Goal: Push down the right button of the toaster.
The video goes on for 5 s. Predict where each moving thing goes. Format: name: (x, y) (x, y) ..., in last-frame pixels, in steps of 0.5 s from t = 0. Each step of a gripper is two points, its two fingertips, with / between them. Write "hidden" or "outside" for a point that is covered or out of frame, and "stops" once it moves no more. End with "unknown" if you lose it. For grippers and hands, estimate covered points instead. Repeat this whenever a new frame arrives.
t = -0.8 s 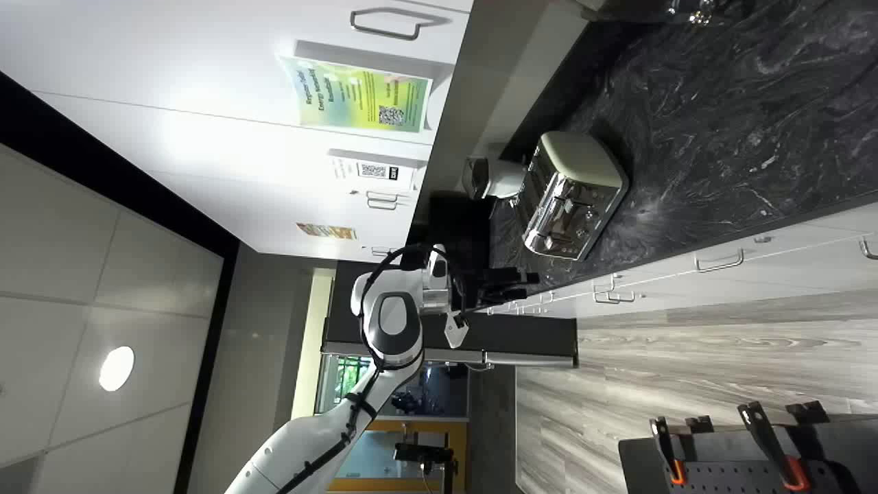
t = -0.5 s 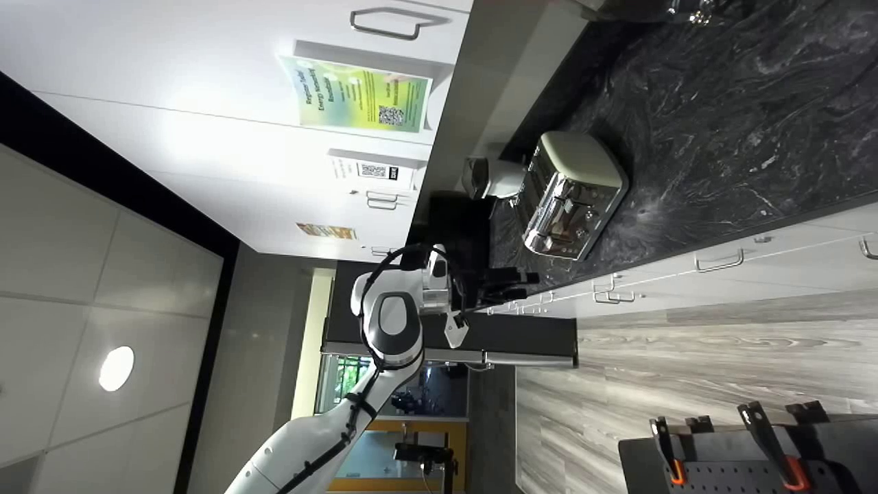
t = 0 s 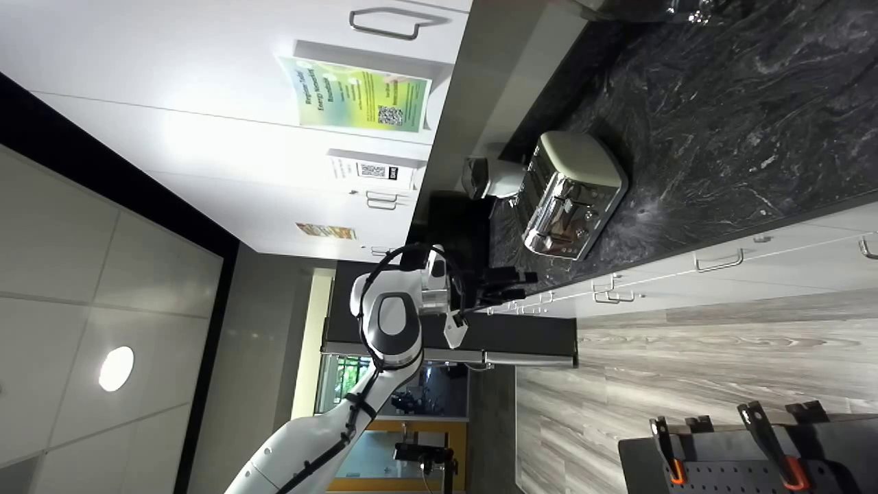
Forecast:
toaster lever button: (568, 206) (568, 206) (568, 206) (568, 206) (568, 206) (568, 206) (568, 206) (569, 207) (575, 208) (585, 210) (590, 211)
gripper: (535, 277)/(523, 293) (520, 246)/(513, 269) (536, 212)/(528, 240) (553, 205)/(544, 232) (550, 205)/(542, 229) (555, 213)/(552, 220) (559, 212)/(559, 212) (565, 209)/(565, 210) (572, 207)/(572, 207) (585, 206)/(584, 207) (590, 206)/(590, 207)

